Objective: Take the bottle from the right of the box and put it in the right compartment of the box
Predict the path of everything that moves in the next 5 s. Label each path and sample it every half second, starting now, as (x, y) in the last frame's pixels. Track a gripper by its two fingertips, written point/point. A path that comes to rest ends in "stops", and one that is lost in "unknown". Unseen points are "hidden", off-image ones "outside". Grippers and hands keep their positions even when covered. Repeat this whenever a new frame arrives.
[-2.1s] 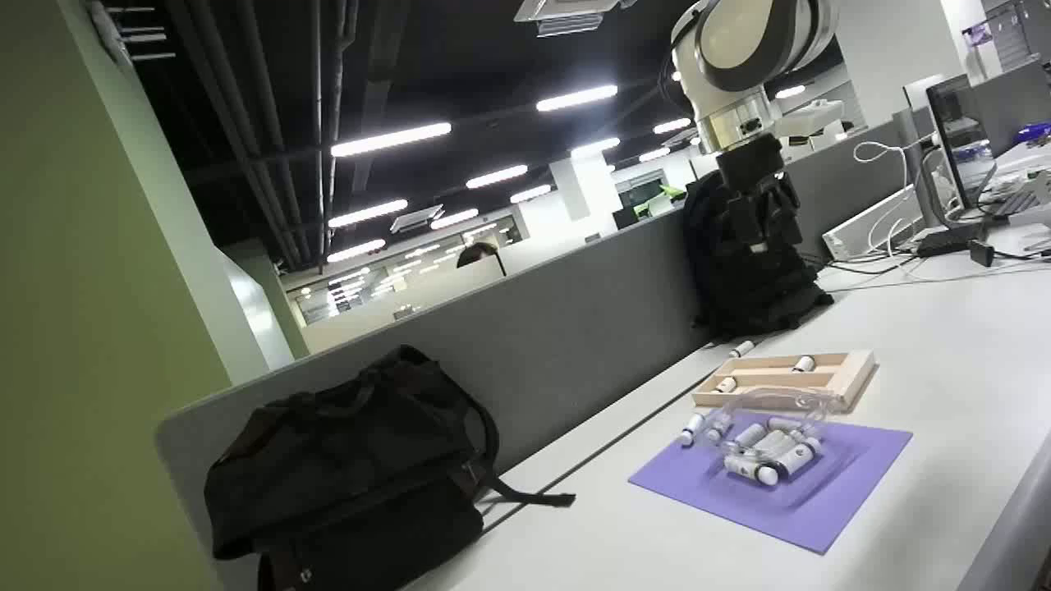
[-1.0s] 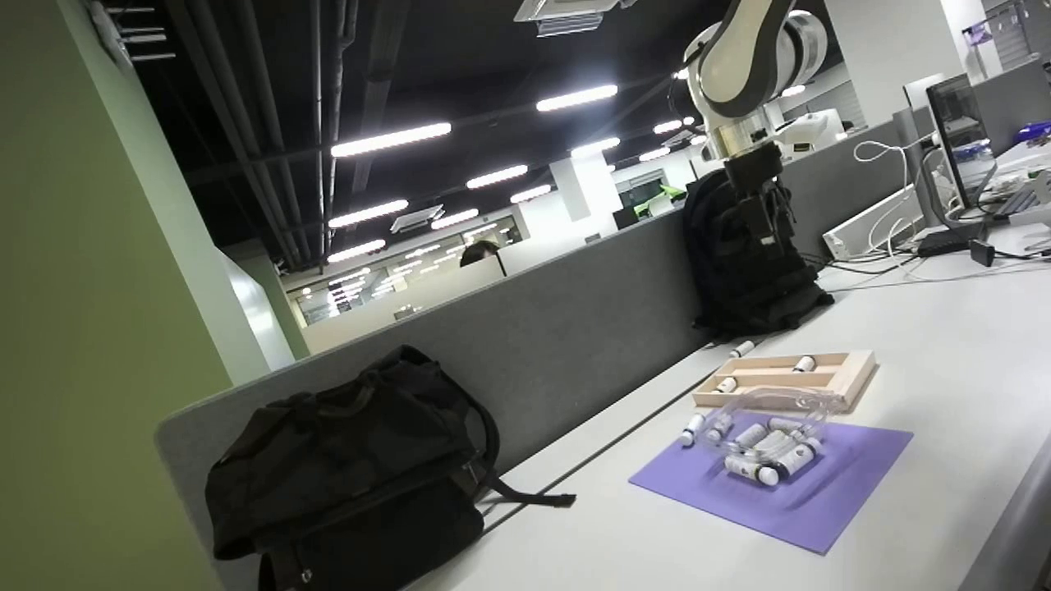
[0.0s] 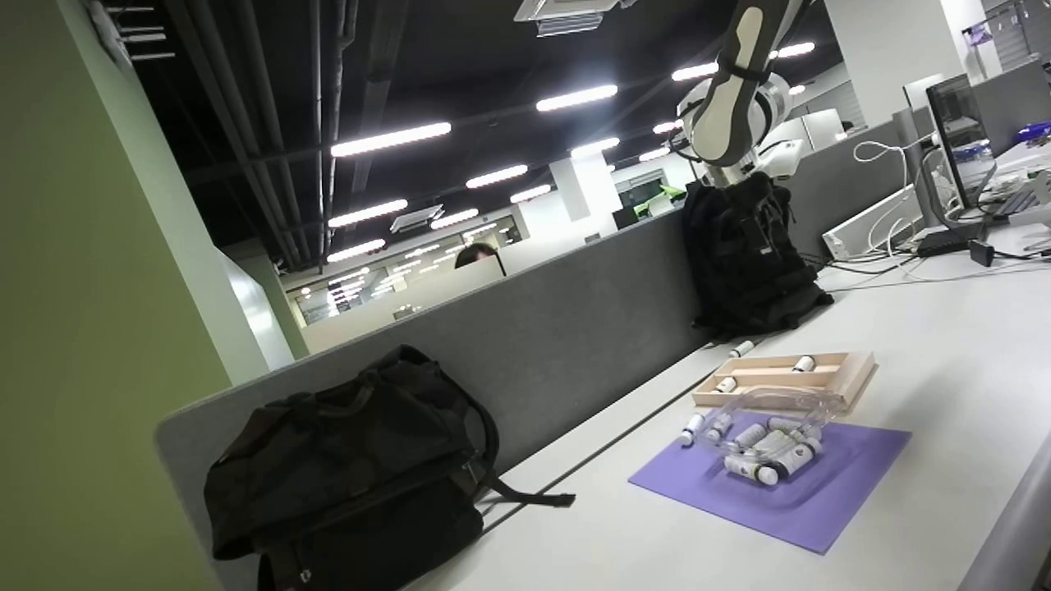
gripper: (781, 239)/(774, 260) (766, 256)/(773, 272) (761, 268)/(776, 283) (756, 268)/(772, 283) (736, 275)/(760, 287) (732, 296)/(758, 301) (733, 298)/(759, 304) (727, 304)/(753, 313) (729, 318)/(755, 326) (734, 317)/(760, 324) (725, 321)/(751, 330)

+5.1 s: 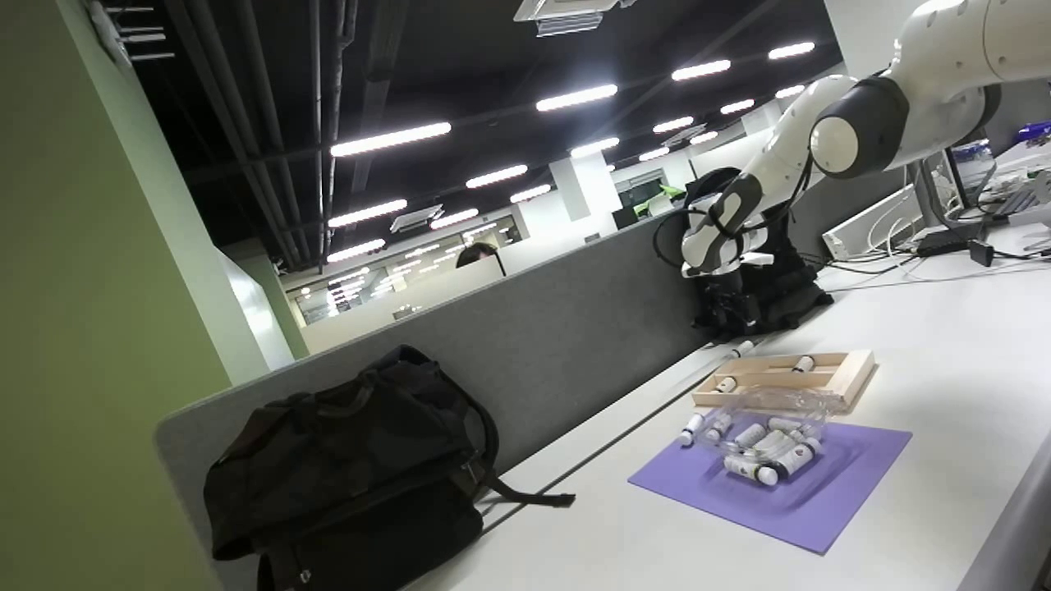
gripper: (723, 323)/(749, 332) (719, 330)/(744, 339) (728, 333)/(753, 341) (736, 332)/(760, 339) (733, 334)/(759, 341) (734, 336)/(761, 344) (740, 337)/(766, 344) (740, 337)/(766, 344) (740, 337)/(766, 344) (736, 341)/(763, 348) (733, 349)/(761, 357)

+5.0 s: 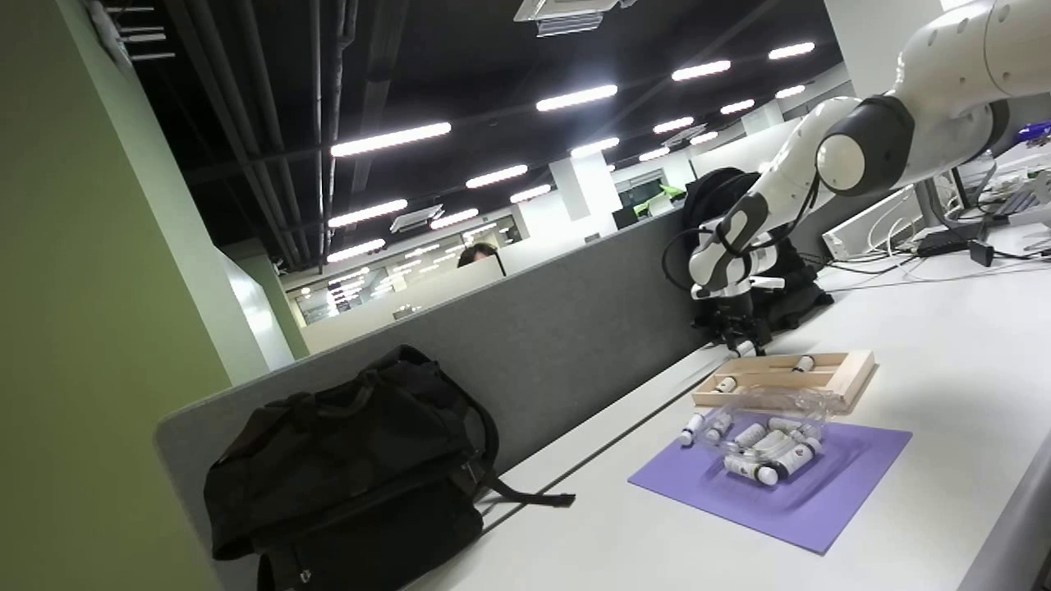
gripper: (733, 349)/(761, 357) (733, 349)/(761, 357) (756, 357)/(787, 353) (754, 331)/(788, 317) (737, 337)/(762, 337) (740, 340)/(753, 347) (736, 319)/(736, 331) (738, 319)/(737, 331) (742, 332)/(741, 345) (749, 340)/(749, 350) (755, 342)/(755, 347)

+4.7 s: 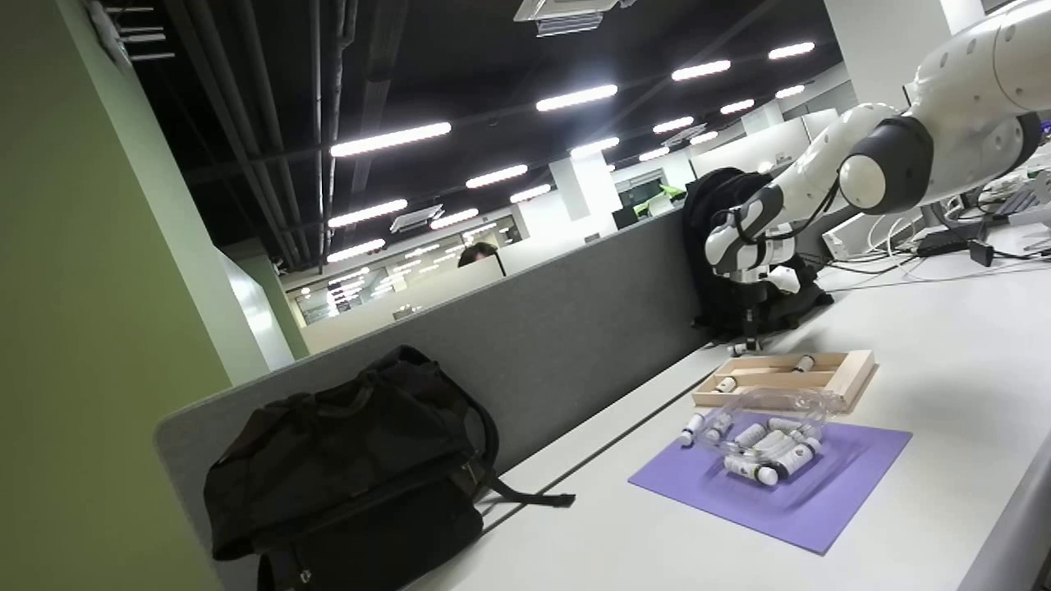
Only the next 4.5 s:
small white bottle with a dark band: (746, 348) (738, 337) (723, 318) (727, 323) (724, 333) (722, 352) (733, 357) (742, 358) (746, 362) (757, 364)
gripper: (752, 342)/(752, 349) (743, 331)/(744, 335) (727, 312)/(735, 314) (729, 317)/(739, 318) (727, 330)/(737, 331) (722, 353)/(734, 353) (735, 354)/(749, 353) (741, 356)/(756, 354) (744, 359)/(758, 357) (742, 360)/(764, 357)

